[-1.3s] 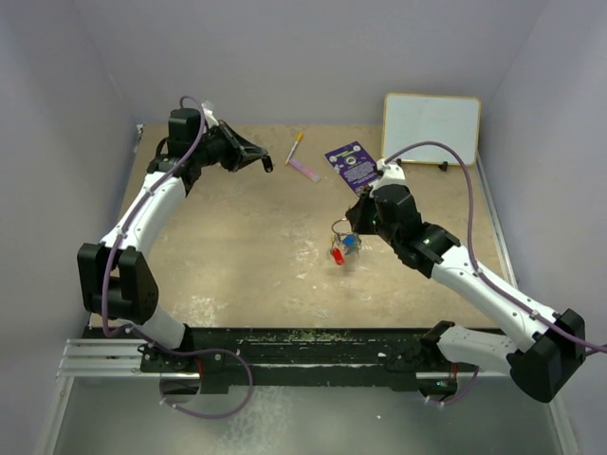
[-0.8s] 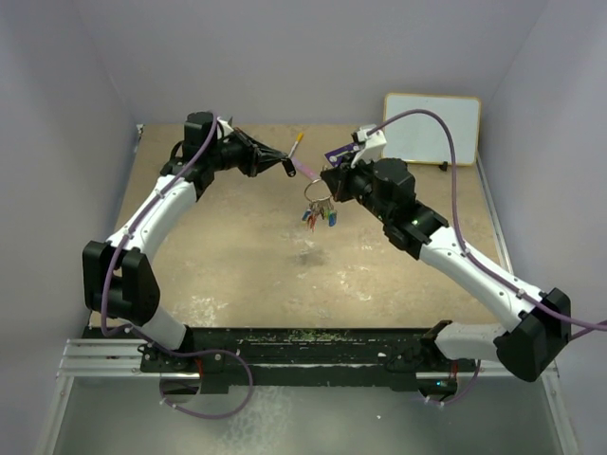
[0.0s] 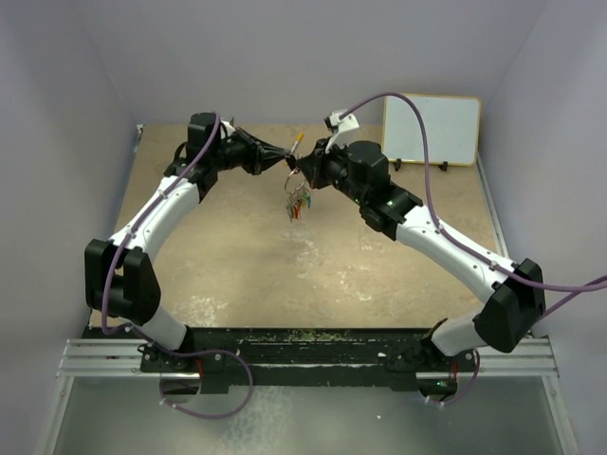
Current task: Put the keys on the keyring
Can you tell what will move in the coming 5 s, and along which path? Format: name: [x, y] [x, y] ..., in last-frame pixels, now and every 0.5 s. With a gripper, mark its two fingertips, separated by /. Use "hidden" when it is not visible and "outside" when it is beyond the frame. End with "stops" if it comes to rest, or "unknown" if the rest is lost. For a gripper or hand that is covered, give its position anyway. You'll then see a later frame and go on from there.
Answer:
key with black tag: [291, 161] [292, 162] [293, 163] [294, 164] [293, 163] [293, 163] [294, 165] [296, 169] [300, 174] stops
robot's left gripper: [289, 152]/[289, 151] [291, 154]/[291, 153] [293, 155]/[293, 154] [294, 154]/[294, 154] [292, 153]/[292, 152] [293, 154]/[293, 154] [293, 155]/[294, 155] [295, 160]/[295, 160] [297, 163]/[297, 162] [302, 166]/[302, 165] [302, 165]/[302, 165]

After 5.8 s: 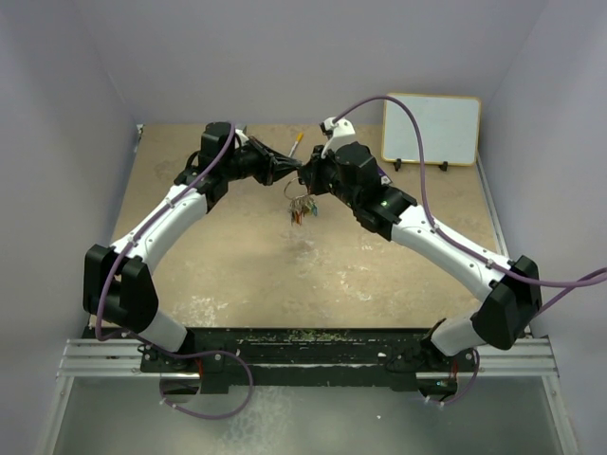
large keyring with colored keys: [300, 201] [298, 201] [299, 200] [304, 197] [302, 195] [302, 199] [295, 210] [276, 232] [257, 254] [271, 246] [284, 240]
key with black tag: [303, 174] [303, 174] [303, 173] [306, 173] [306, 173] [304, 171] hidden hidden [262, 169] stops
robot's left gripper: [302, 163]/[302, 163] [301, 163]/[301, 162] [302, 161]/[302, 161] [303, 162]/[303, 162] [304, 163]/[304, 162] [304, 161]/[304, 161] [313, 163]/[313, 162] [266, 157]/[266, 156] [258, 159]/[258, 158] stops
robot's right gripper: [301, 169]/[301, 169] [300, 170]/[300, 170] [298, 170]/[298, 170] [304, 165]/[304, 165] [306, 165]/[306, 165] [304, 167]/[304, 167] [300, 178]/[300, 178] [287, 206]/[287, 206] [254, 214]/[254, 214] [252, 215]/[252, 215] [259, 206]/[259, 206]

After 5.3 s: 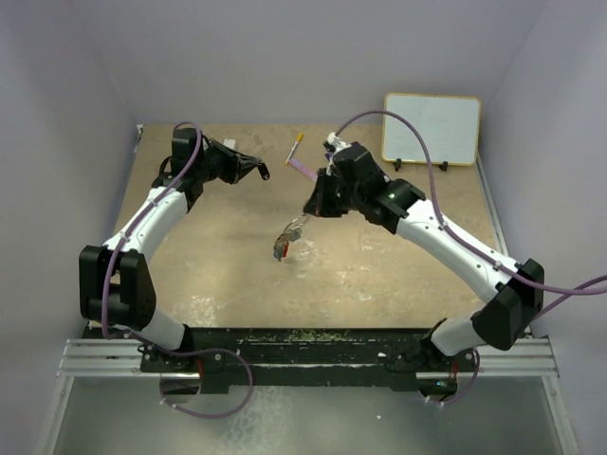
large keyring with colored keys: [291, 236] [341, 252] [373, 266] [371, 267] [370, 267] [370, 267] [370, 267] [369, 267] [366, 262] [362, 254] [362, 254]
robot's right gripper: [307, 207]/[307, 207] [370, 235]/[370, 235] [360, 237]/[361, 237] [333, 224]/[343, 229] [347, 243]/[356, 246] [350, 249]/[354, 250] [353, 252]/[358, 253] [354, 254]/[355, 254] [337, 224]/[339, 224] [348, 244]/[353, 245] [351, 263]/[355, 263]

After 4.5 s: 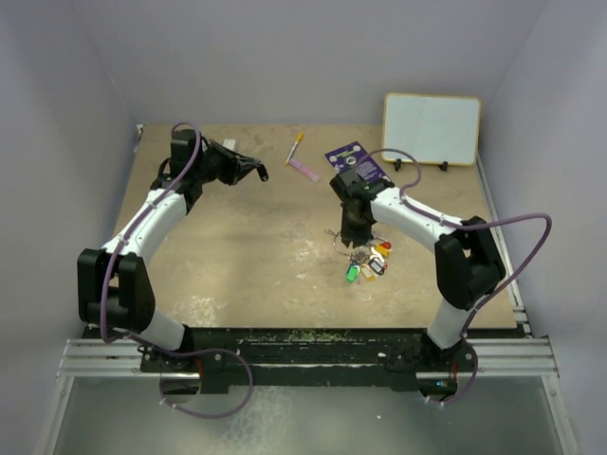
large keyring with colored keys: [362, 254] [362, 254] [356, 257] [354, 257] [354, 257] [354, 257] [345, 251] [340, 248] stops
robot's right gripper: [349, 245]/[353, 245] [351, 263]/[355, 263] [320, 260]/[324, 261] [318, 248]/[323, 249] [345, 279]/[350, 279] [372, 280]/[377, 281] [344, 259]/[349, 259] [322, 250]/[326, 250] [344, 251]/[347, 252] [346, 255]/[349, 255] [344, 247]/[347, 247]

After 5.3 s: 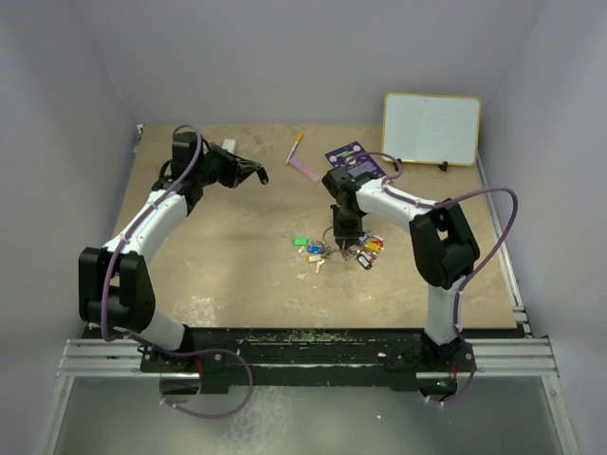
large keyring with colored keys: [339, 247] [339, 247] [339, 247] [339, 247] [339, 248] [347, 242] [362, 231] [410, 264] [362, 255] [342, 230] [356, 230]
robot's right gripper: [342, 248]/[345, 248] [341, 250]/[344, 250] [344, 257]/[347, 256] [344, 256]/[347, 256] [343, 256]/[343, 256] [316, 256]/[316, 256] [371, 222]/[371, 222] [388, 245]/[388, 245] [363, 233]/[363, 233] [338, 206]/[338, 206] [364, 219]/[364, 219]

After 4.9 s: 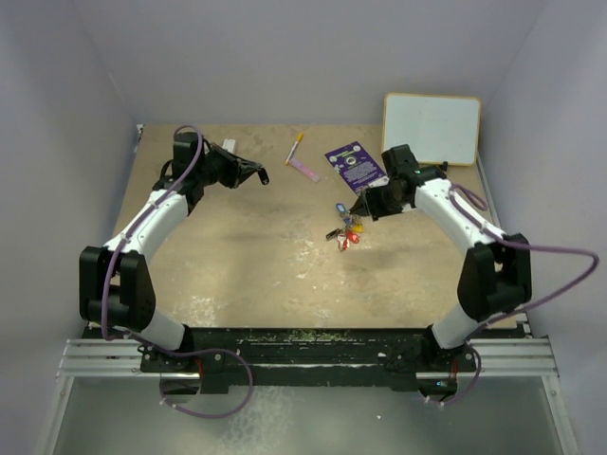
large keyring with colored keys: [346, 226] [404, 255] [380, 246] [356, 239] [354, 238] [354, 238] [354, 238] [354, 238] stops
key with black tag: [263, 174] [263, 174] [262, 174] [262, 173] [260, 170] [256, 163] [255, 167] stops
robot's left gripper: [259, 165]/[259, 165] [259, 165]/[259, 165] [259, 165]/[259, 164] [259, 164]/[259, 164] [256, 159]/[256, 158] [253, 153]/[254, 152] [252, 159]/[252, 159] stops
robot's right gripper: [353, 213]/[353, 213] [388, 229]/[388, 229] [348, 227]/[348, 227] [320, 217]/[323, 223] [305, 173]/[316, 188] [338, 202]/[350, 201] [327, 204]/[334, 200] [326, 220]/[331, 216] [324, 225]/[327, 223] [329, 227]/[332, 225] [340, 228]/[340, 228]

